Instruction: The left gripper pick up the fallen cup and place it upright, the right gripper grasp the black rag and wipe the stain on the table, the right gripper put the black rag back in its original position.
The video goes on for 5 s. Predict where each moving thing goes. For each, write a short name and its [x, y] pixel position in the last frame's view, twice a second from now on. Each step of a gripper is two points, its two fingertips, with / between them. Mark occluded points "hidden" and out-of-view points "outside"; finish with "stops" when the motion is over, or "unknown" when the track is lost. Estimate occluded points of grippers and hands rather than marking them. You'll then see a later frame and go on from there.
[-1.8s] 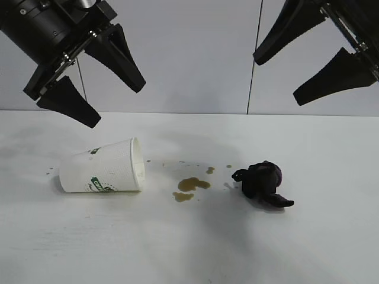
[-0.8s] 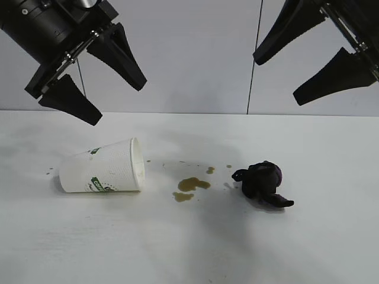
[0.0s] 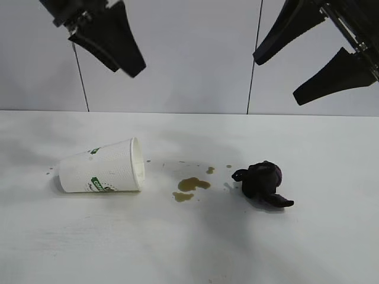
white paper coffee cup: [104, 167] [104, 167] [104, 167] [104, 168] [105, 170] [107, 159] [109, 140] [107, 89] [103, 79] [94, 94] [87, 124]
left gripper: [117, 69]/[139, 72] [113, 116]/[123, 123] [110, 152]/[112, 165] [115, 161]/[117, 182] [121, 166]/[122, 195] [124, 154]/[126, 181] [127, 135]/[129, 156] [125, 73]/[130, 87] [116, 58]/[123, 69] [105, 75]/[112, 85] [100, 106]/[106, 117]
right gripper: [256, 60]/[297, 100] [258, 63]/[299, 102] [259, 65]/[300, 104] [259, 65]/[300, 104] [259, 66]/[301, 105] [259, 66]/[301, 105] [259, 66]/[301, 105] [259, 66]/[301, 105] [261, 68]/[303, 106] stops

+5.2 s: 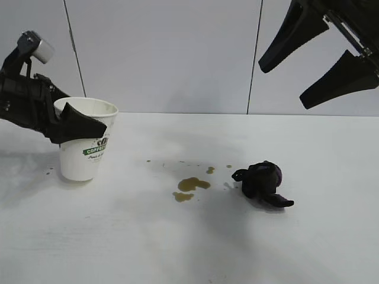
white paper coffee cup: [85, 137] [85, 145] [81, 147] [78, 148] stops
left gripper: [98, 120]/[104, 131] [98, 128]/[105, 141] [94, 135]/[104, 150] [76, 139]/[89, 156] [41, 149]/[57, 180] outside outside outside outside outside outside
right gripper: [262, 69]/[303, 104] [262, 69]/[304, 104] [263, 69]/[304, 104] [263, 69]/[304, 104] [264, 70]/[305, 104] [266, 73]/[307, 106] [266, 74]/[309, 106] [266, 74]/[309, 106] [268, 76]/[310, 107] [278, 88]/[322, 115] [295, 113]/[340, 130]

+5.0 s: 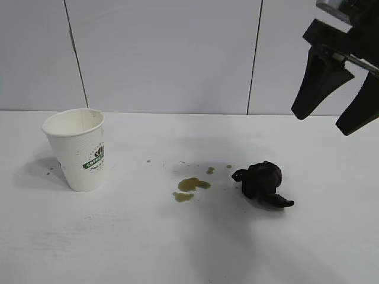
black rag: [262, 182] [264, 181] [265, 181] [264, 174] [245, 148] [215, 164] [186, 181] [212, 177] [207, 187] [165, 194] [164, 210]
right gripper: [297, 115]/[342, 131] [278, 147]/[319, 157] [259, 178]/[296, 183] [259, 182]/[271, 185] [242, 155]/[251, 157] [211, 172]/[220, 174] [181, 188]/[189, 191] [209, 184]/[218, 186] [205, 191]/[213, 193] [166, 199]/[173, 202] [165, 219]/[174, 221]

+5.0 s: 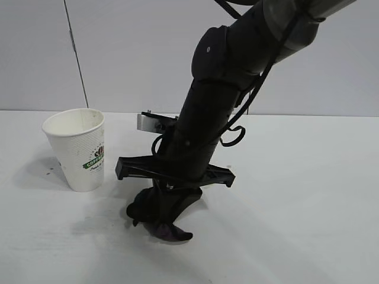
black rag: [159, 213] [220, 180] [213, 166] [164, 165] [185, 163] [226, 164] [253, 167] [216, 163] [172, 156] [174, 159] [179, 158]
right gripper: [160, 221]/[168, 223] [225, 191]/[235, 193] [218, 176]/[227, 178] [158, 171]/[166, 174] [184, 169]/[193, 171] [234, 171]/[244, 172] [266, 174]/[277, 174] [214, 169]/[224, 170] [153, 160]/[161, 163] [153, 166]/[161, 168] [162, 166]/[171, 169]

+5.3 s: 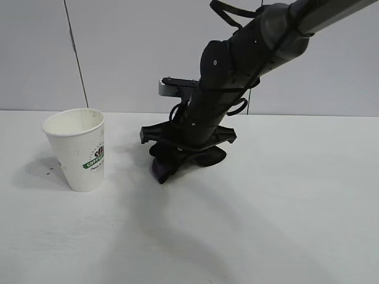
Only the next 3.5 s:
black rag: [182, 158] [212, 166] [228, 179] stops
right gripper: [168, 167]/[176, 169] [214, 171]/[224, 172] [232, 185]/[253, 184] [229, 164]/[275, 156] outside outside outside outside

